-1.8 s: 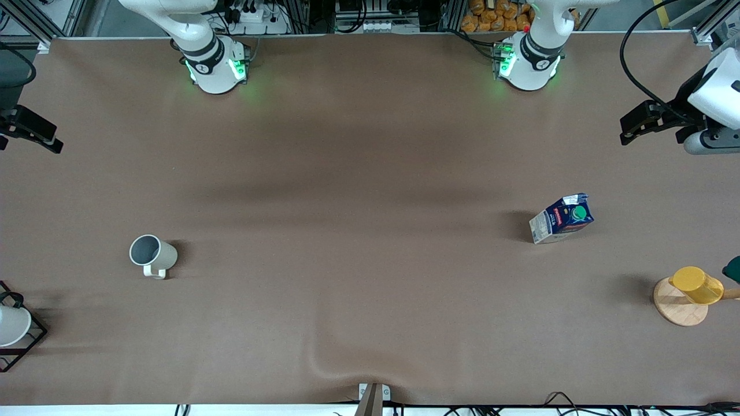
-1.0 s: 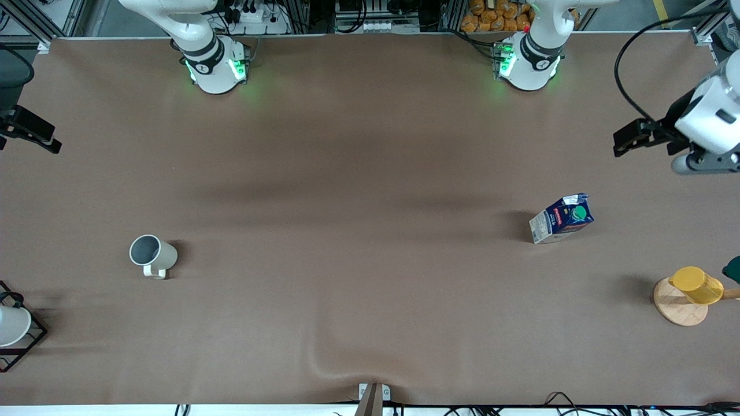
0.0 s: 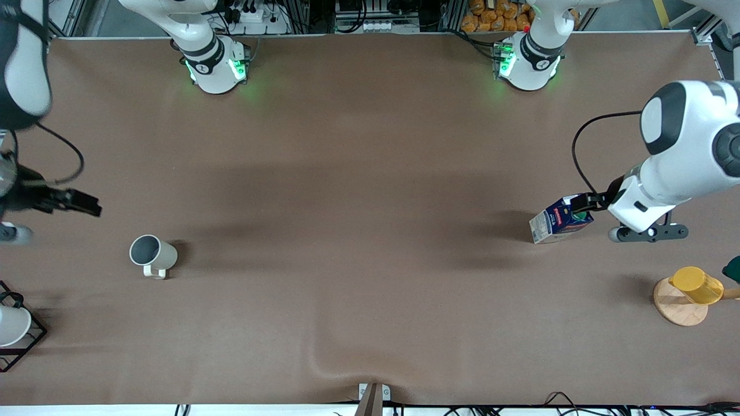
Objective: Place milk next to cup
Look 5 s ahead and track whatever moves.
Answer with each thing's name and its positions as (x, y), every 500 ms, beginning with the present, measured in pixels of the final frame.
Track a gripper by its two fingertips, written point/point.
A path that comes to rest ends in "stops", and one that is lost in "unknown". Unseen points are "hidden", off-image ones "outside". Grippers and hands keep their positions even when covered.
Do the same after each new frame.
grey mug: (154, 254) (154, 254) (154, 254) (154, 254) (157, 258) (161, 263) (165, 267) (229, 259) (327, 235) (369, 229) (364, 225)
blue and white milk carton: (562, 220) (562, 220) (562, 220) (564, 219) (564, 215) (563, 211) (562, 206) (560, 200) (562, 198) (565, 192) (557, 188)
robot's left gripper: (576, 212)/(615, 210) (566, 215)/(603, 213) (561, 216)/(594, 214) (569, 216)/(584, 215) (574, 219)/(589, 218) (590, 210)/(606, 208) (574, 203)/(591, 203) (566, 193)/(583, 193) (568, 191)/(586, 191) (572, 185)/(590, 184) (573, 180)/(591, 180)
robot's right gripper: (55, 211)/(99, 213) (80, 251)/(116, 250) (104, 258)/(137, 255) (113, 252)/(145, 249) (127, 253)/(147, 251) (136, 254)/(138, 253) (140, 269)/(142, 268) (212, 262)/(214, 262) (309, 244)/(311, 243) (355, 237)/(356, 236) (344, 228)/(346, 226)

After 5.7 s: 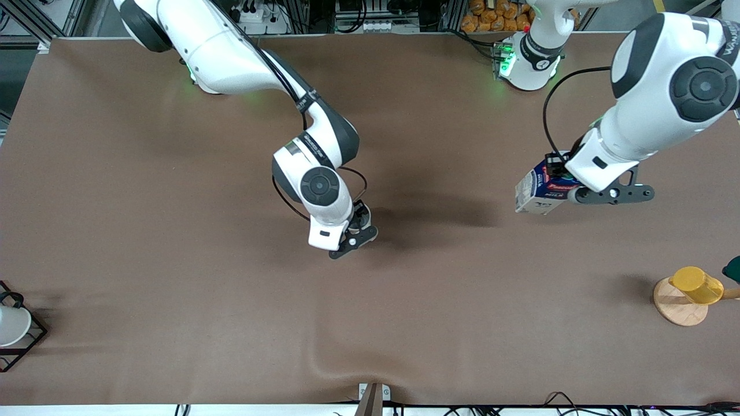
blue and white milk carton: (546, 184) (541, 177) (498, 166) (444, 154) (396, 148) (370, 158) (361, 170) (358, 177) stops
robot's left gripper: (553, 176)/(571, 175) (547, 169)/(565, 168) (506, 157)/(523, 155) (442, 141)/(459, 140) (383, 134)/(398, 131) (362, 148)/(377, 145) (355, 166)/(369, 163) (353, 172)/(367, 169) (347, 173)/(374, 168) (337, 166)/(371, 161) (413, 169)/(455, 159)
robot's right gripper: (330, 235)/(357, 219) (253, 244)/(290, 231) (140, 228)/(182, 221) (66, 182)/(112, 181) (41, 168)/(86, 176) (34, 141)/(80, 151) (17, 141)/(64, 148) (20, 142)/(66, 148) stops

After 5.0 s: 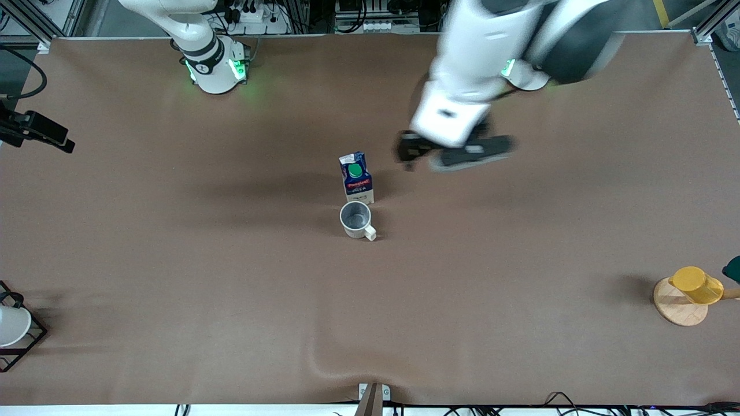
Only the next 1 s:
robot's left gripper: (410, 168)/(452, 159) (552, 188)/(595, 173) (604, 157)/(653, 150)

